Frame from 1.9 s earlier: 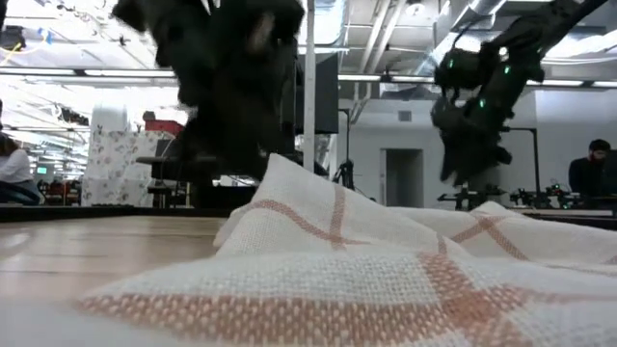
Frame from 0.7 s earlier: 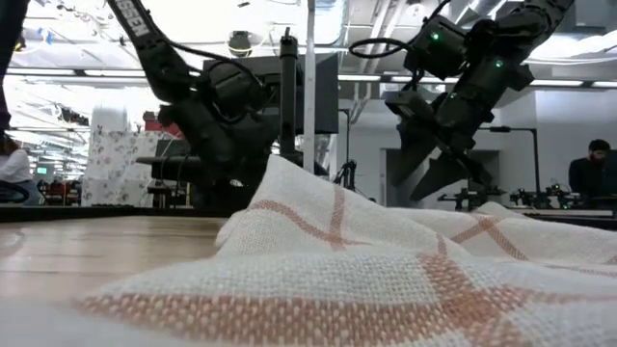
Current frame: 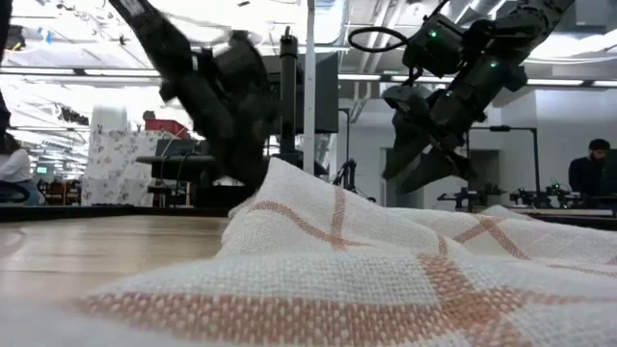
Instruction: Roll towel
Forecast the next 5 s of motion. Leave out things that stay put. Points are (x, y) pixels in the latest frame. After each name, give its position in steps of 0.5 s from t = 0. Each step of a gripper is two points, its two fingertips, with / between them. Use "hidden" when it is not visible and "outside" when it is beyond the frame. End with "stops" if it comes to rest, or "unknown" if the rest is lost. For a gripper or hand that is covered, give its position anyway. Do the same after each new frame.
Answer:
robot's left gripper: (273, 183)/(273, 183) (221, 160)/(221, 160) (221, 161)/(222, 160) (227, 167)/(238, 161) (232, 177)/(227, 183) (237, 199)/(228, 210) (262, 195)/(256, 207) (303, 112)/(303, 112) (371, 139)/(371, 139) (350, 102)/(352, 97) (292, 170)/(292, 167)
robot's right gripper: (385, 178)/(399, 192) (394, 232)/(408, 237) (413, 219)/(426, 224) (398, 197)/(412, 210) (403, 203)/(420, 216) (398, 200)/(416, 213) (397, 200)/(415, 213) (382, 148)/(397, 169) (426, 88)/(438, 108) (444, 107)/(455, 124) (445, 154)/(460, 166)

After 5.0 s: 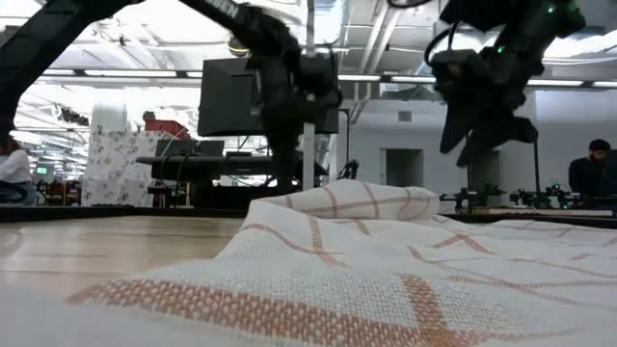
white towel with red checks: (399, 254) (399, 254) (398, 253) (397, 252) (397, 252) (397, 252) (391, 247) (333, 236) (328, 220) (324, 223) (323, 232)
robot's left gripper: (292, 170)/(292, 167) (309, 207)/(304, 207) (360, 167)/(353, 162) (348, 126)/(343, 119) (338, 164)/(338, 154) (350, 173)/(347, 161) (297, 122)/(297, 122) (254, 89)/(254, 89) (244, 34)/(244, 34) (198, 63)/(198, 63) (143, 118)/(146, 113)
robot's right gripper: (445, 154)/(460, 166) (430, 218)/(449, 225) (410, 211)/(427, 221) (437, 200)/(449, 207) (435, 186)/(446, 195) (435, 186)/(445, 195) (453, 197)/(463, 202) (443, 207)/(447, 212) (489, 255)/(484, 252) (486, 253)/(481, 253) (487, 244)/(486, 248)

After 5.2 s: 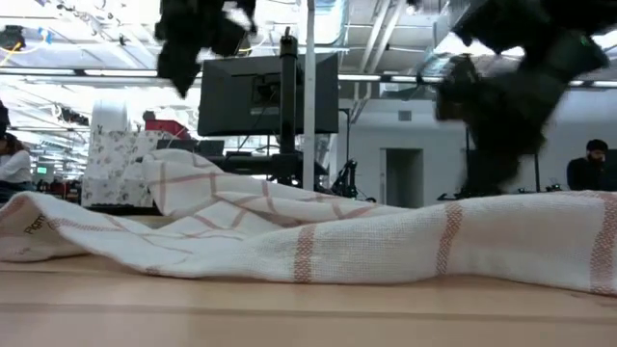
white towel with red checks: (323, 233) (323, 233) (313, 243) (304, 253) (304, 253) (305, 254) (307, 258) stops
robot's left gripper: (185, 84)/(188, 74) (222, 142)/(232, 126) (88, 262)/(116, 235) (245, 75)/(270, 41) (333, 101)/(339, 87) (329, 192)/(334, 187) (281, 217)/(286, 216) (261, 181)/(266, 181) (253, 104)/(257, 97) (172, 108)/(185, 87) (120, 204)/(153, 172)
robot's right gripper: (457, 200)/(456, 210) (412, 220)/(420, 224) (461, 237)/(467, 234) (448, 178)/(456, 185) (446, 176)/(459, 189) (451, 222)/(479, 242) (520, 239)/(556, 264) (573, 238)/(611, 262) (475, 183)/(488, 195) (483, 177)/(480, 187) (514, 176)/(502, 186)

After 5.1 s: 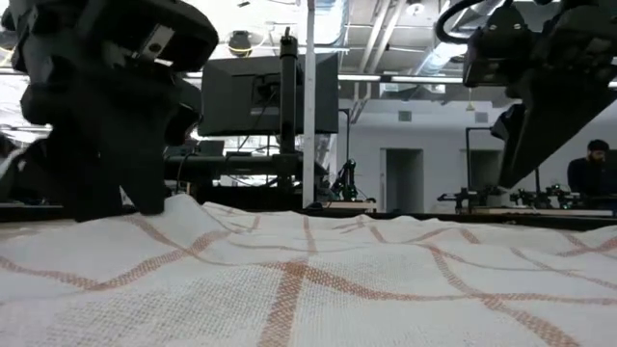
white towel with red checks: (308, 260) (355, 222) (442, 192) (468, 222) (469, 215) (472, 241) (474, 241) (455, 193) (436, 145) (426, 118) (430, 125)
robot's left gripper: (133, 224)/(167, 191) (287, 109)/(293, 99) (427, 64)/(427, 63) (501, 111)/(518, 73) (402, 85)/(424, 56) (286, 196)/(312, 184) (334, 228)/(366, 201) (370, 147)/(370, 146) outside outside outside
robot's right gripper: (518, 175)/(505, 186) (515, 175)/(504, 185) (544, 120)/(533, 137) (556, 115)/(545, 133) (555, 117)/(544, 134) (553, 117)/(542, 134) (553, 118)/(542, 134) (524, 92)/(511, 113) (465, 162)/(456, 175) (546, 99)/(522, 141) outside

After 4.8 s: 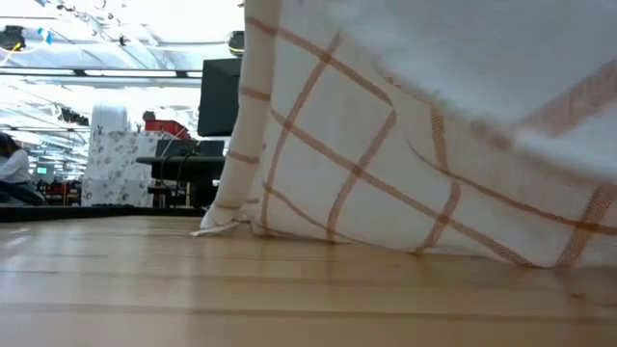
white towel with red checks: (429, 120) (432, 131) (434, 140) (434, 152) (431, 147) (418, 124) (405, 101) (352, 101) (371, 106) (325, 108) (312, 127)

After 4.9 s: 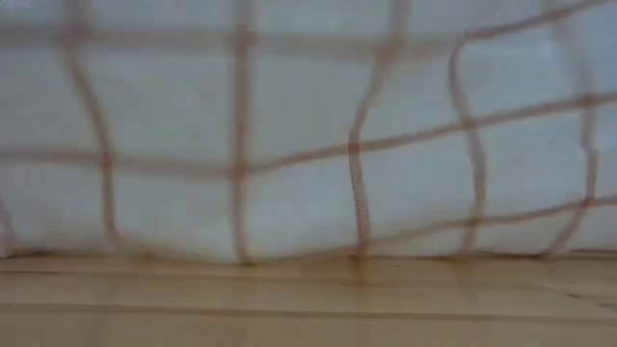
white towel with red checks: (313, 116) (308, 173) (308, 173) (308, 173) (308, 173) (313, 173) (323, 251) stops
robot's left gripper: outside outside outside outside (208, 152)/(212, 142) (197, 205)/(205, 206) (205, 211)/(212, 213) (224, 140)/(232, 138) (223, 145)/(227, 131) (224, 94)/(215, 67) (169, 227)/(165, 201)
robot's right gripper: outside outside outside outside (481, 136)/(487, 145) (453, 239)/(467, 241) (412, 228)/(431, 233) (385, 205)/(403, 215) (392, 185)/(413, 202) (463, 134)/(470, 166) (597, 267)/(594, 273)

